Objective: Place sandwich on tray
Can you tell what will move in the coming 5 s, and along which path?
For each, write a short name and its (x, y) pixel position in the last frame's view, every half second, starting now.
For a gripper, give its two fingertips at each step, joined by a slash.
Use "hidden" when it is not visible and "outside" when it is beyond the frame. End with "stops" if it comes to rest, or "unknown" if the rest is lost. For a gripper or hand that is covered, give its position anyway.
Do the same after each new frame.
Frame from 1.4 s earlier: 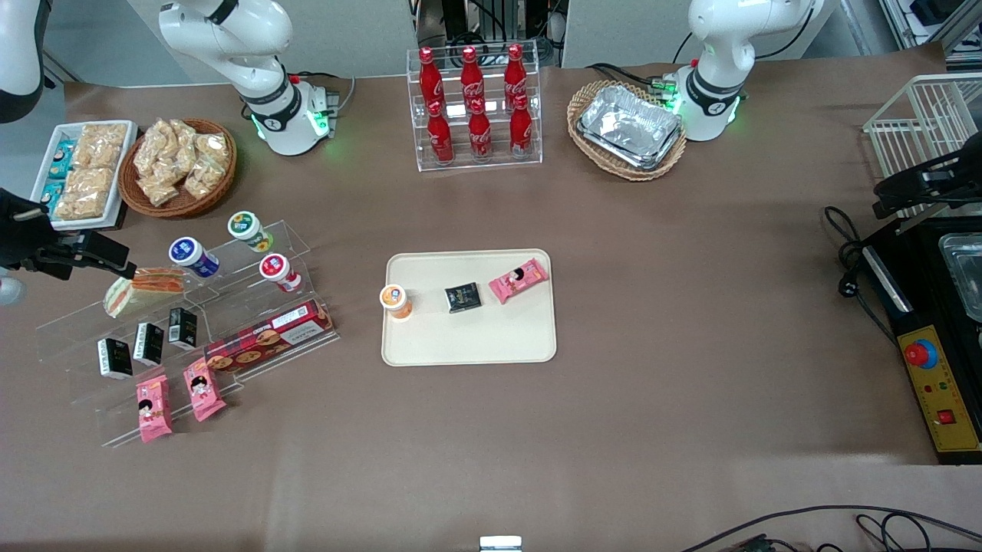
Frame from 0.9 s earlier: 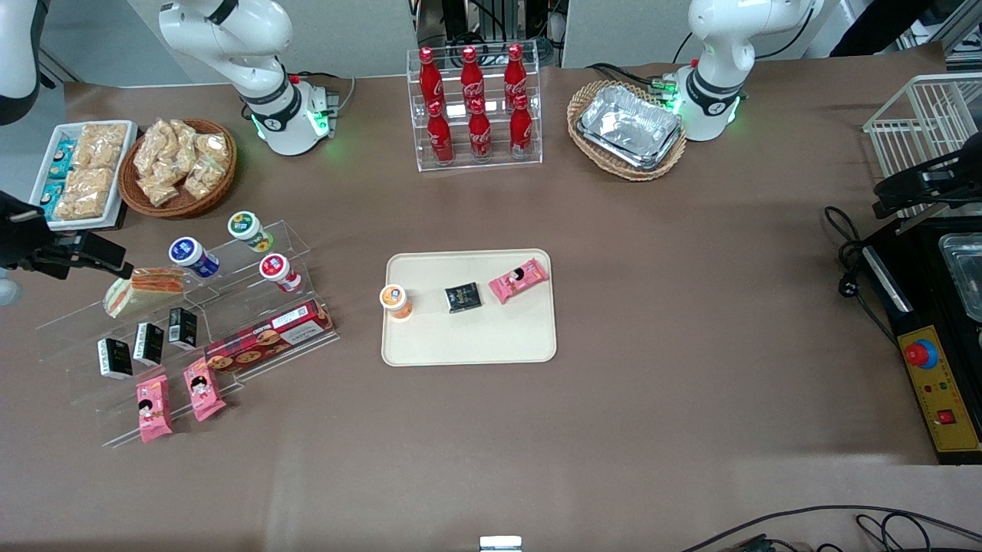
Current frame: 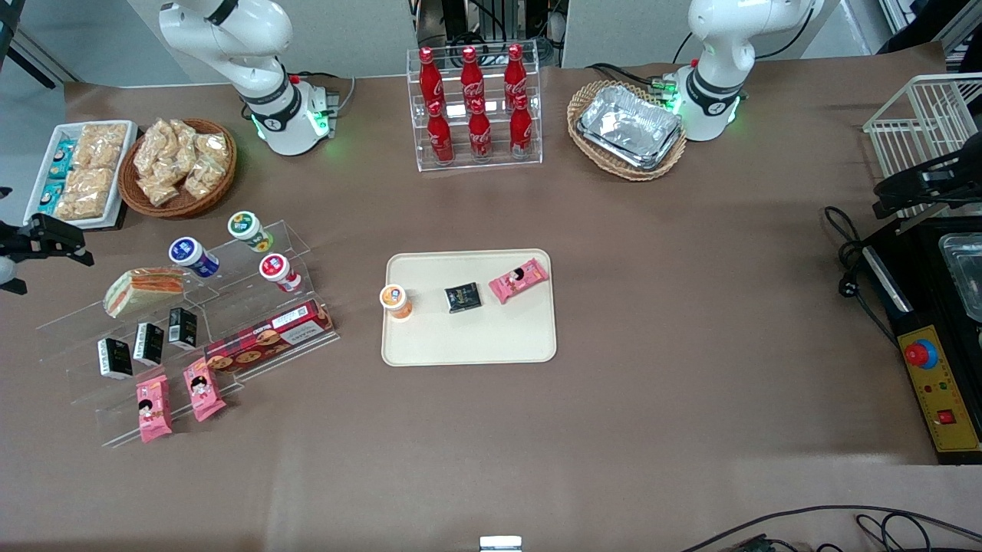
wrapped sandwich: (143, 288) (143, 288) (143, 288) (143, 288) (143, 288) (143, 288) (143, 288) (144, 287) (145, 287) (133, 292) (122, 288)
gripper: (30, 287)/(91, 261) (35, 309)/(82, 262) (63, 331)/(86, 277) (77, 326)/(86, 275) (108, 313)/(109, 266) (131, 309)/(129, 265) (144, 298)/(141, 256) (148, 295)/(145, 255) (156, 288)/(154, 267) (145, 289)/(144, 278) (117, 285)/(119, 275)

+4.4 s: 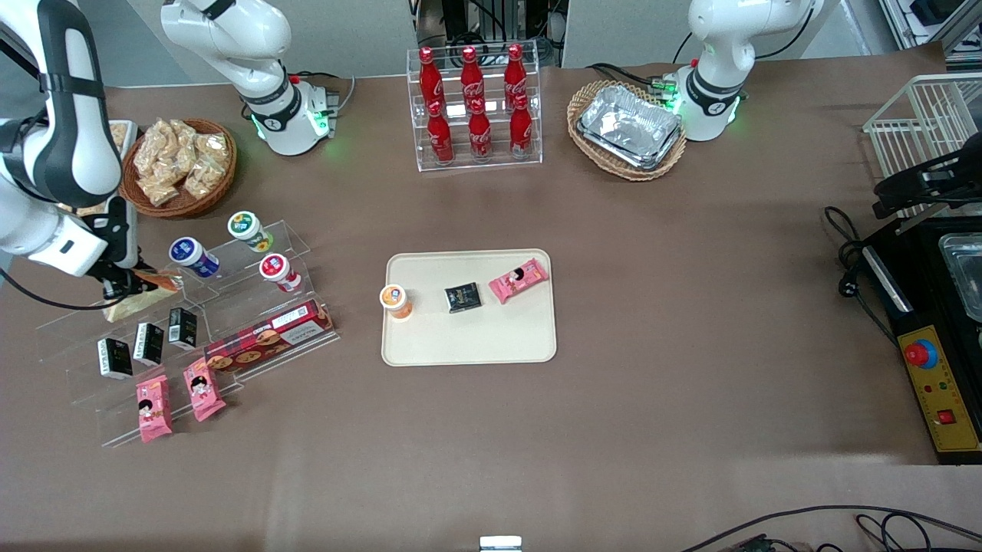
wrapped sandwich: (140, 293) (105, 287) (207, 292) (310, 300) (404, 313) (428, 320) (452, 326) (460, 330) stops
gripper: (151, 289)/(151, 275) (114, 283)/(115, 274) (188, 292)/(191, 281) (324, 301)/(327, 291) (433, 320)/(436, 311) (474, 323)/(476, 315) (478, 330)/(480, 322) (480, 344)/(487, 322) (477, 354)/(490, 316) (456, 337)/(474, 295) (344, 293)/(376, 247)

